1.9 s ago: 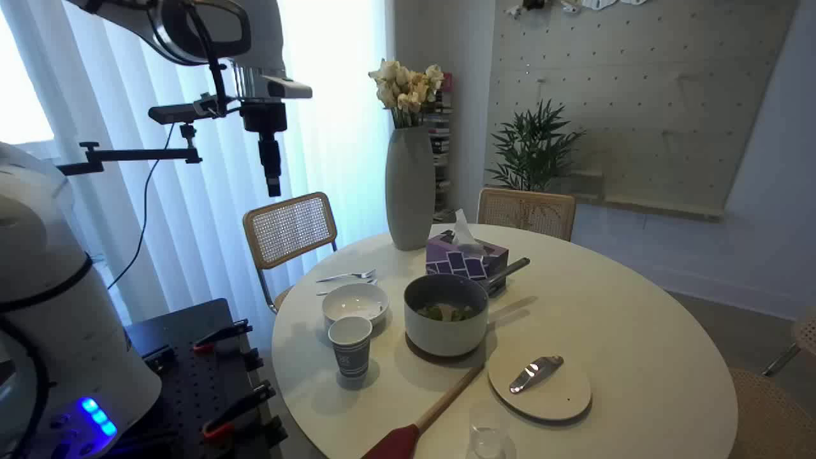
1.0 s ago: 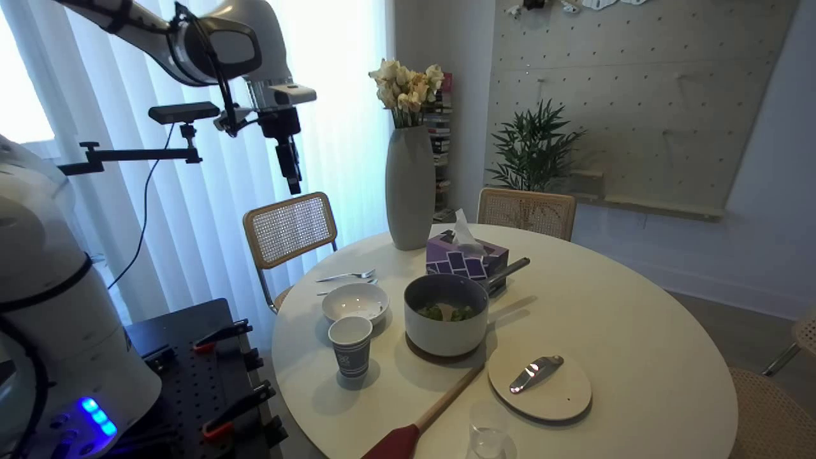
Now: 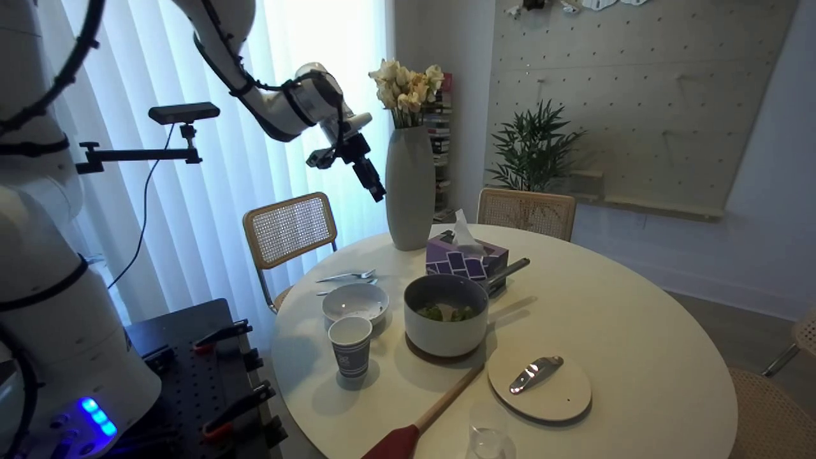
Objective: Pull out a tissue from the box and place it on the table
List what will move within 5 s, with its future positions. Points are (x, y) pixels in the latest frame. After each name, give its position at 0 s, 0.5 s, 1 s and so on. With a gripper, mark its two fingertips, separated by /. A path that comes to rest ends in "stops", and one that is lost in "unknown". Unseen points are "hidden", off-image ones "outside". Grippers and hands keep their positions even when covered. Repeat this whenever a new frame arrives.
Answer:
gripper: (381, 200)/(383, 194) (410, 203)/(411, 198) (426, 201)/(421, 201) (435, 205)/(427, 205) (447, 205)/(435, 205) (465, 216)/(445, 211) (467, 229)/(443, 224) (468, 234)/(453, 232) (463, 233)/(463, 233) (464, 228)/(464, 228) (466, 209)/(465, 209)

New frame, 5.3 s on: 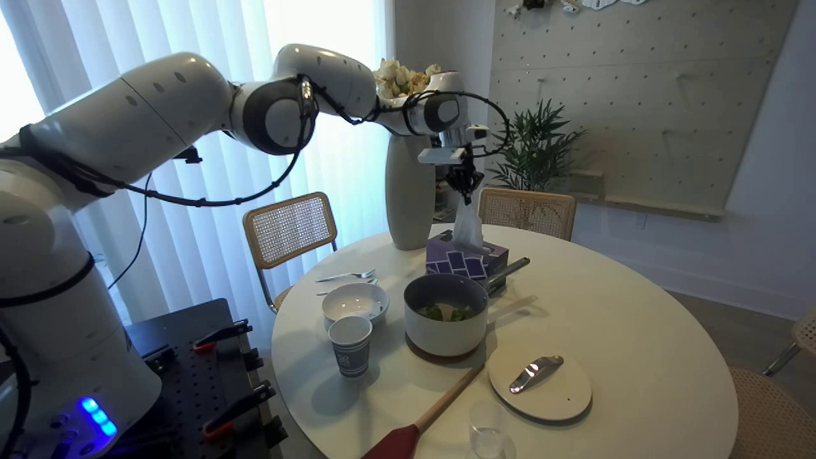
white tissue: (467, 224) (467, 218) (466, 205) (464, 183) (464, 184) (459, 199) (442, 205) (424, 210) (413, 216) (406, 221) (400, 225)
gripper: (468, 204)/(467, 204) (471, 191)/(471, 191) (469, 176)/(469, 176) (464, 155)/(464, 155) (459, 160)/(459, 160) (449, 173)/(449, 173) (430, 180)/(430, 179) (415, 180)/(415, 180) (400, 190)/(399, 190) (390, 195)/(389, 194) (382, 198)/(382, 197)

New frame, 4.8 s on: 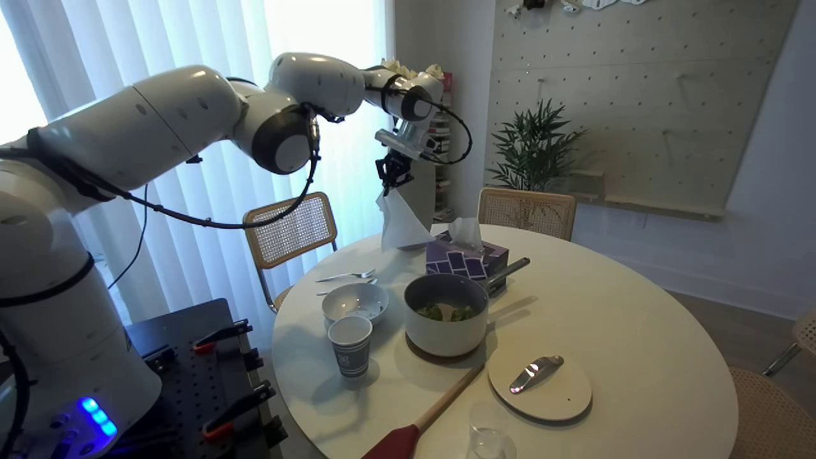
white tissue: (402, 223) (390, 228) (370, 234) (365, 238) (365, 242) (358, 243) (356, 244) (347, 256) stops
gripper: (385, 196)/(384, 195) (376, 201)/(376, 201) (364, 201)/(364, 201) (360, 205)/(360, 205) (358, 211)/(358, 210) (348, 213)/(348, 213) (347, 218)/(341, 214) (358, 221)/(341, 208) (376, 218)/(354, 204) (415, 204)/(390, 194) (449, 193)/(422, 188)

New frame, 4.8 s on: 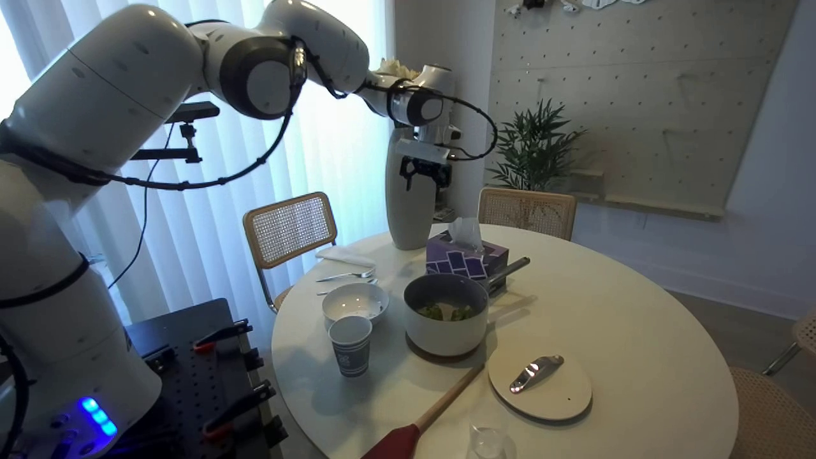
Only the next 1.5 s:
gripper: (438, 197)/(411, 190) (462, 188)/(433, 185) (481, 173)/(451, 172) (484, 168)/(452, 168)

